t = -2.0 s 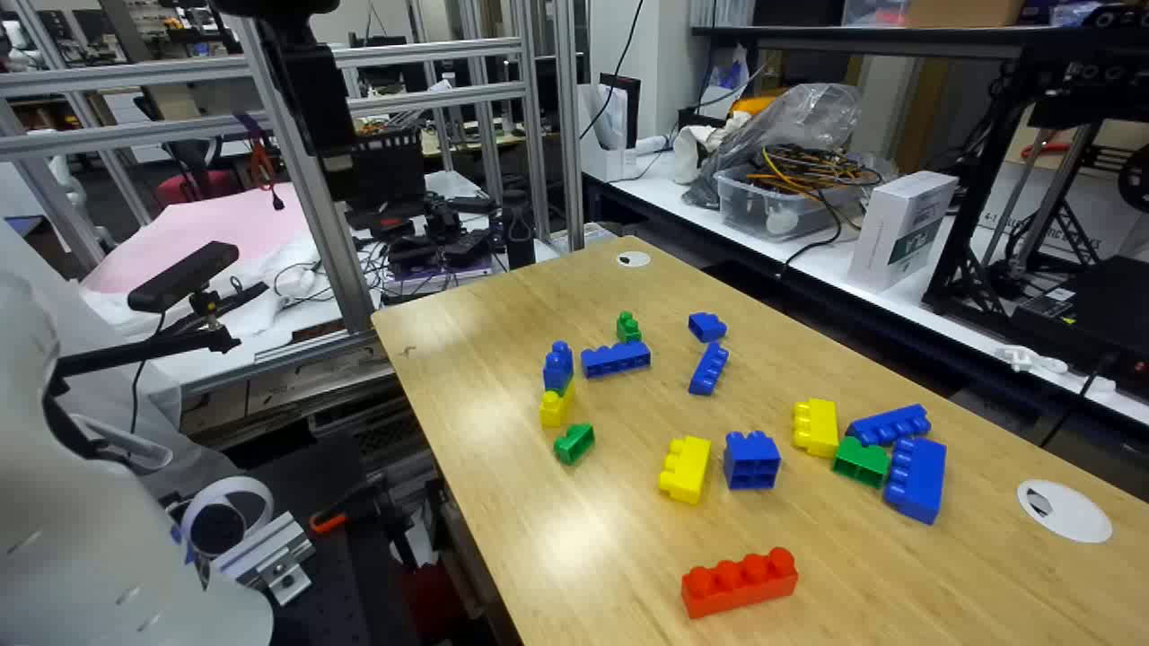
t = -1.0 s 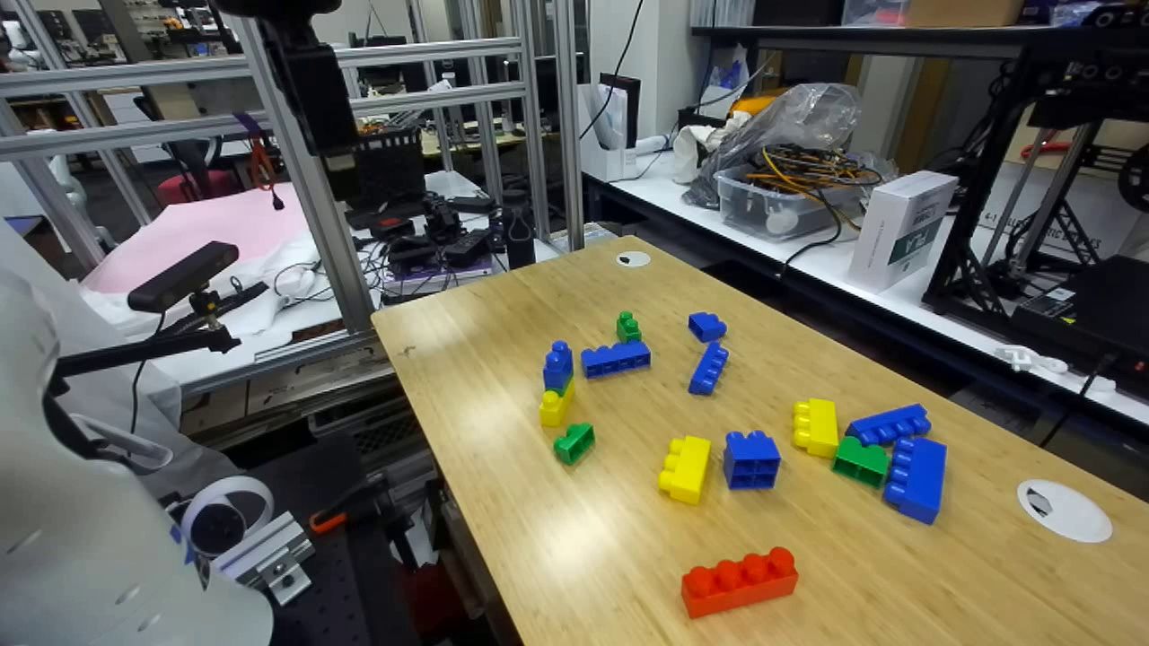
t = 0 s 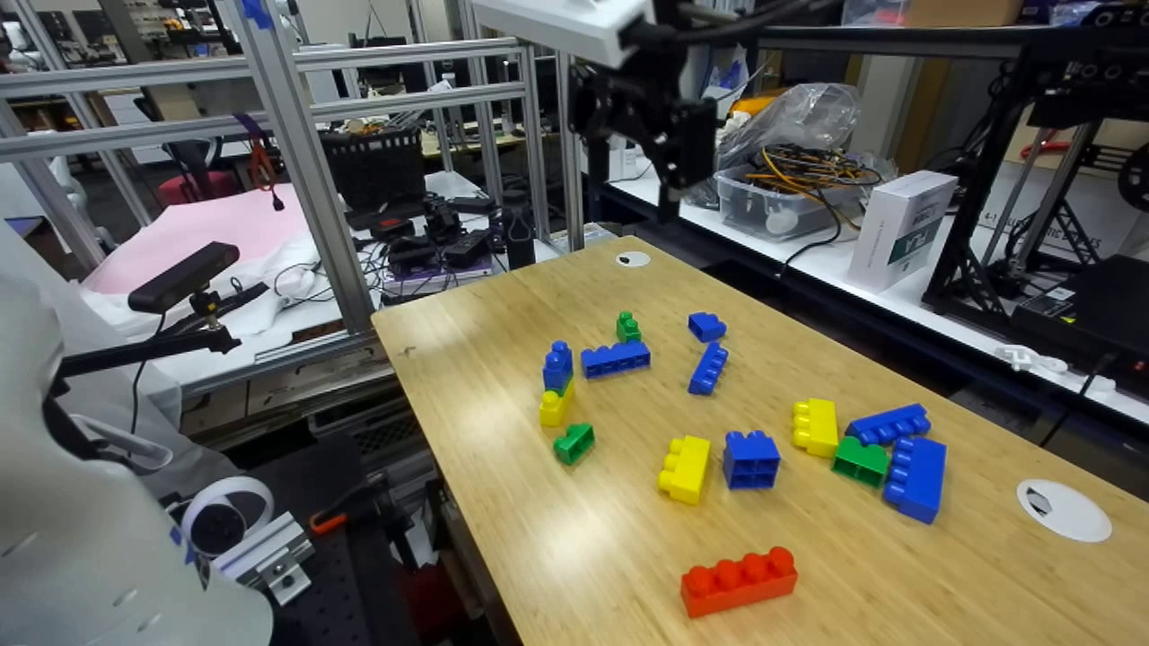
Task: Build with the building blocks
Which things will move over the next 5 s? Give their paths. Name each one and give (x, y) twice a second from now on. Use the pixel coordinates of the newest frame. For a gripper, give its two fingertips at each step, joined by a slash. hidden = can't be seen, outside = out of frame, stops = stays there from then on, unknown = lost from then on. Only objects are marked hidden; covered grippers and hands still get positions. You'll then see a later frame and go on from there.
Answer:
gripper: (674, 222)/(607, 189) (677, 218)/(610, 185) (704, 260)/(640, 221) (773, 337)/(704, 298) (786, 358)/(715, 324) (790, 357)/(718, 325) (802, 386)/(736, 368) (799, 420)/(738, 409) (802, 431)/(741, 421) (780, 427)/(721, 413) (781, 422)/(723, 409)

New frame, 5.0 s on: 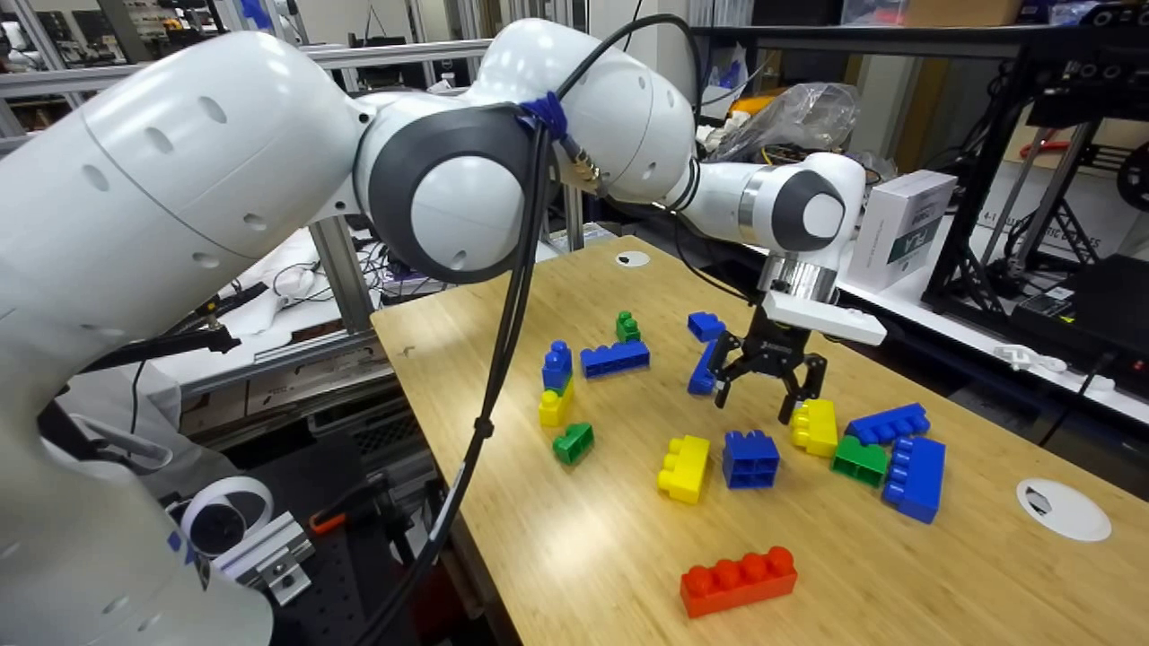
gripper: (781, 422)/(723, 409) (776, 428)/(718, 414) (774, 427)/(716, 412) (772, 405)/(715, 401) (757, 446)/(699, 451) (762, 447)/(704, 460) (781, 432)/(719, 444) (780, 425)/(714, 416) (774, 469)/(716, 440) stops

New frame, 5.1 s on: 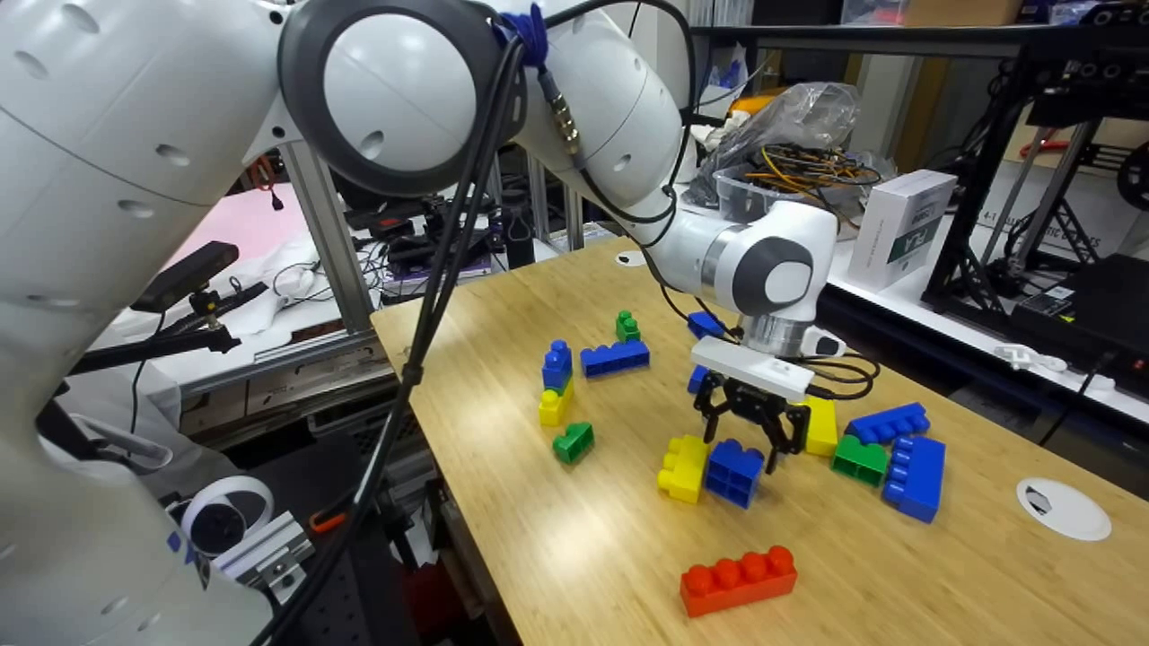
blue square building block: (732, 472) (733, 472) (738, 467) (751, 395) (749, 381) (730, 385) (694, 371) (666, 381) (669, 392) (674, 400) (683, 409)
gripper: (769, 471)/(711, 444) (762, 472)/(715, 455) (764, 465)/(719, 452) (773, 358)/(728, 358) (774, 384)/(729, 388) (749, 373)/(711, 383) (707, 361)/(677, 376) (678, 372)/(656, 387) (679, 382)/(659, 397) (684, 389)/(665, 404) (700, 388)/(673, 407)

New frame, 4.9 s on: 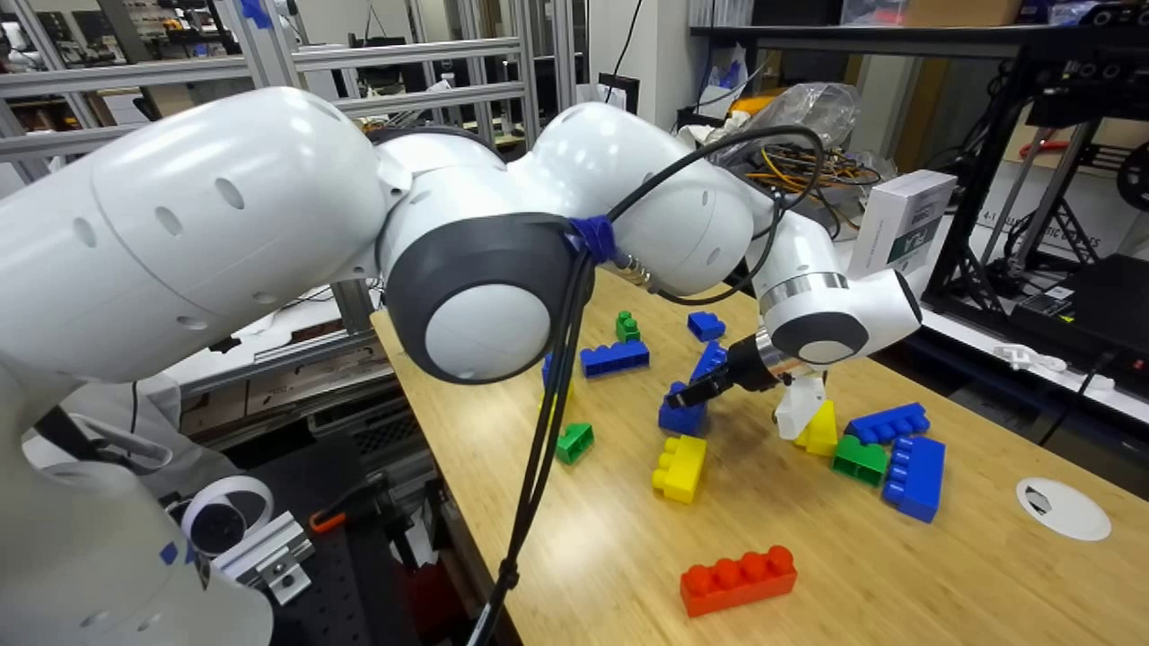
blue, green and yellow block stack: (557, 384) (557, 384) (557, 384) (557, 384) (557, 384) (557, 384) (557, 384) (558, 384) (569, 385) (595, 372) (644, 347)
gripper: (698, 388)/(672, 407) (731, 368)/(698, 381) (725, 311)/(678, 314) (620, 315)/(568, 305) (565, 349)/(512, 341) (577, 359)/(525, 359) (585, 363)/(535, 364) (592, 380)/(542, 379) (584, 386)/(559, 386) (606, 369)/(586, 368) (658, 341)/(636, 341)

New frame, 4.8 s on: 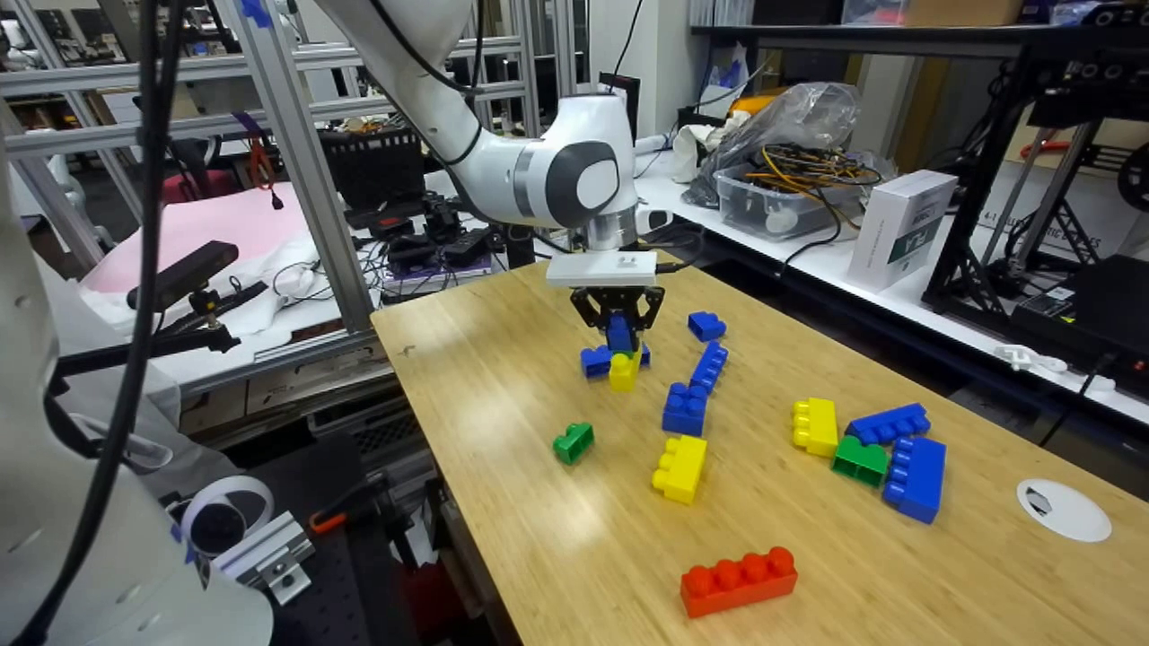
blue square building block: (684, 409) (684, 409) (684, 409) (684, 409) (684, 409) (683, 409) (675, 405) (667, 403) (657, 403) (645, 405) (628, 408)
blue, green and yellow block stack: (623, 350) (673, 344) (691, 355) (699, 368) (706, 381) (706, 382) (697, 378) (687, 376) (672, 376) (654, 377) (633, 379)
gripper: (635, 347)/(614, 347) (690, 338)/(667, 337) (707, 353)/(684, 351) (728, 371)/(705, 369) (721, 379)/(699, 376) (720, 382)/(698, 379) (708, 376)/(686, 373) (701, 375)/(679, 372) (684, 375)/(663, 370) (668, 377)/(648, 370) (646, 385)/(629, 376)

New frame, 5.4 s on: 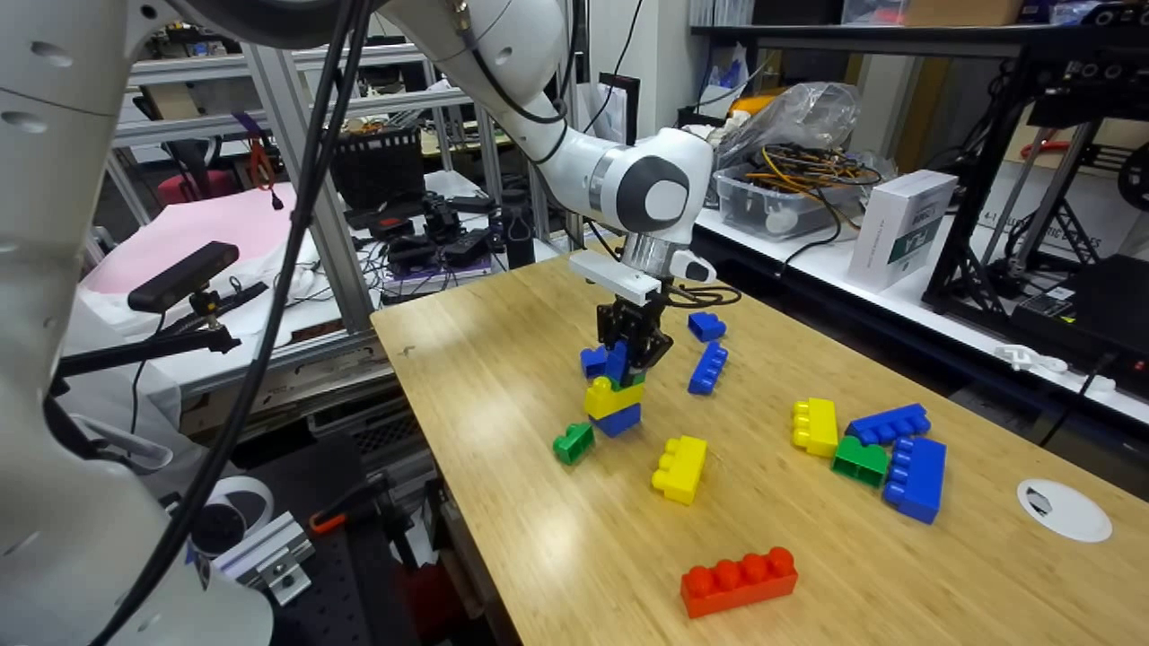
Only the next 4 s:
blue square building block: (614, 411) (663, 396) (668, 397) (656, 404) stops
blue, green and yellow block stack: (616, 380) (660, 374) (664, 376) (653, 385) stops
gripper: (627, 385)/(612, 375) (668, 377)/(654, 367) (676, 378)/(662, 368) (661, 387)/(645, 378) (661, 398)/(632, 382) (677, 383)/(629, 363) (678, 325)/(624, 311) (675, 265)/(608, 256) (690, 252)/(621, 232)

